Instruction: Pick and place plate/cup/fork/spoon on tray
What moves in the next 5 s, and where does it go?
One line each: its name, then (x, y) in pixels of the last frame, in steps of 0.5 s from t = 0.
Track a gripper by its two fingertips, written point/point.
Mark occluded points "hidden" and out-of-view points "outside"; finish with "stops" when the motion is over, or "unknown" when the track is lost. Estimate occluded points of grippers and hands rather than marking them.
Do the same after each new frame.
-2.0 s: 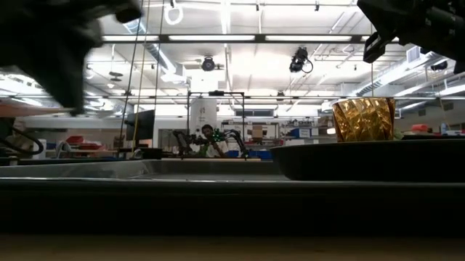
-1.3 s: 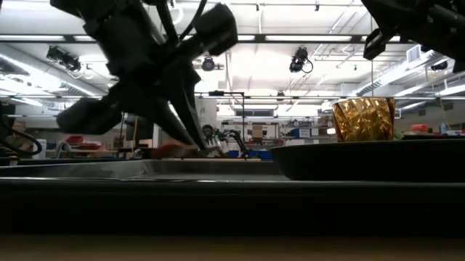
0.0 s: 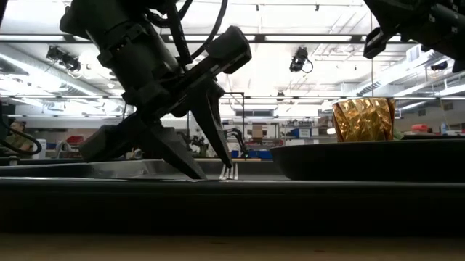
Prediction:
spoon with wooden handle: hidden hidden hidden hidden hidden hidden hidden (15, 147) (84, 125) (133, 159) (161, 172)
robot's left gripper: (205, 182)/(229, 166) (168, 131)/(186, 119) outside/(11, 106) outside outside outside outside outside (92, 125)/(103, 121) (150, 167)/(161, 162) (148, 178)/(163, 172)

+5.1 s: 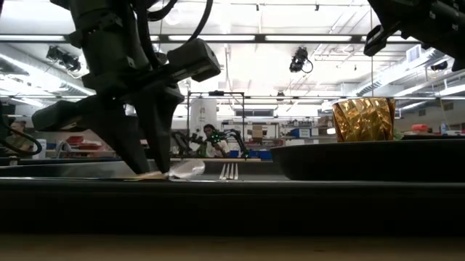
robot's left gripper: (147, 178)/(165, 172) (173, 108)/(187, 98) (256, 26)/(260, 16) (249, 8)/(250, 6) (233, 5)/(232, 1) outside outside outside (111, 28)/(98, 16) (78, 33)/(59, 22) (80, 36)/(61, 25)
robot's right gripper: outside outside outside (363, 9)/(362, 9) (369, 13)/(369, 13) (358, 40)/(358, 40) stops

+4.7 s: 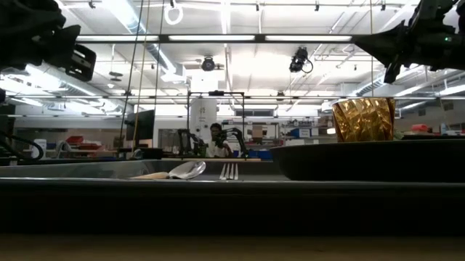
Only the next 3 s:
robot's left gripper: (76, 33)/(57, 22) (79, 36)/(61, 24) (87, 24)/(70, 13) (83, 20)/(65, 8) stops

